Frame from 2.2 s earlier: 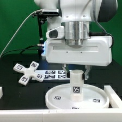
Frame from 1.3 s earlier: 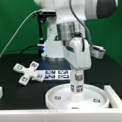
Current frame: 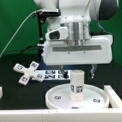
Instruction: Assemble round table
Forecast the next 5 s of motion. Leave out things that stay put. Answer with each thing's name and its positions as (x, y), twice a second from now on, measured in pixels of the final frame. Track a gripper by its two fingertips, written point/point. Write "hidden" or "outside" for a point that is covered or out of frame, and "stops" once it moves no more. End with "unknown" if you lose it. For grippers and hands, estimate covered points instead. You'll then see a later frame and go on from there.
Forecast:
gripper: (68, 78)/(89, 77) (67, 79)/(86, 77) (70, 79)/(83, 78) (71, 78)/(83, 79) (73, 77)/(81, 80) (76, 76)/(80, 80) (73, 76)/(89, 79) (67, 78)/(88, 78) (67, 79)/(88, 78) (71, 79)/(85, 79) (71, 79)/(83, 80)

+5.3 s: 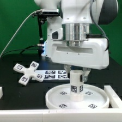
gripper: (72, 78)/(82, 80) (73, 78)/(81, 81) (71, 72)/(83, 74) (71, 68)/(83, 70) (59, 60)/(73, 61) (58, 61)/(72, 62) (44, 62)/(62, 61) (42, 63)/(61, 61) (27, 64)/(45, 62) (22, 64)/(39, 63) (17, 64)/(35, 64)

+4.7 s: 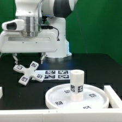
white cross-shaped table base: (29, 73) (29, 73) (29, 73) (29, 73) (29, 73) (29, 73) (29, 73) (29, 73) (29, 73) (32, 73) (34, 73)
gripper: (19, 64)/(37, 64) (21, 65)/(39, 65) (28, 67)/(46, 65) (20, 67)/(37, 66) (20, 68)/(37, 67) (23, 69)/(39, 69) (22, 71)/(38, 68) (22, 71)/(37, 69) (20, 72)/(35, 69) (20, 72)/(35, 70) (27, 74)/(42, 71)

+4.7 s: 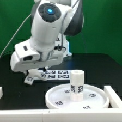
white cross-shaped table base: (34, 73) (34, 73) (34, 73) (34, 73) (35, 73) (43, 62) (44, 56) (49, 52) (55, 50) (64, 53) (68, 55)
gripper: (26, 73)/(41, 71) (27, 74)/(42, 71) (27, 74)/(42, 70) (27, 75)/(42, 71) (29, 74)/(39, 72) (35, 66)/(45, 63) (38, 57)/(50, 54) (45, 52)/(58, 49) (46, 51)/(58, 47) (61, 54)/(75, 52) (64, 53)/(78, 51)

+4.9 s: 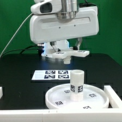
white cross-shaped table base: (67, 55) (72, 58) (76, 62) (78, 65) (78, 68) stops
gripper: (61, 54)/(75, 52) (70, 59)/(83, 57) (69, 63)/(83, 61) (71, 65)/(85, 63) (71, 69)/(84, 67) (70, 69)/(84, 67) (71, 69)/(85, 69) (72, 68)/(84, 71) (71, 64)/(88, 67) (71, 59)/(92, 60) (69, 60)/(90, 58)

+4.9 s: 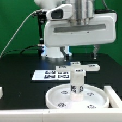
gripper: (69, 60)/(90, 58) (71, 63)/(87, 60) (70, 65)/(84, 61) (70, 70)/(84, 66) (72, 69)/(82, 67) (71, 68)/(85, 68) (71, 68)/(83, 70) (73, 68)/(81, 70) (74, 67)/(81, 70) (72, 60)/(89, 61) (71, 61)/(92, 60)

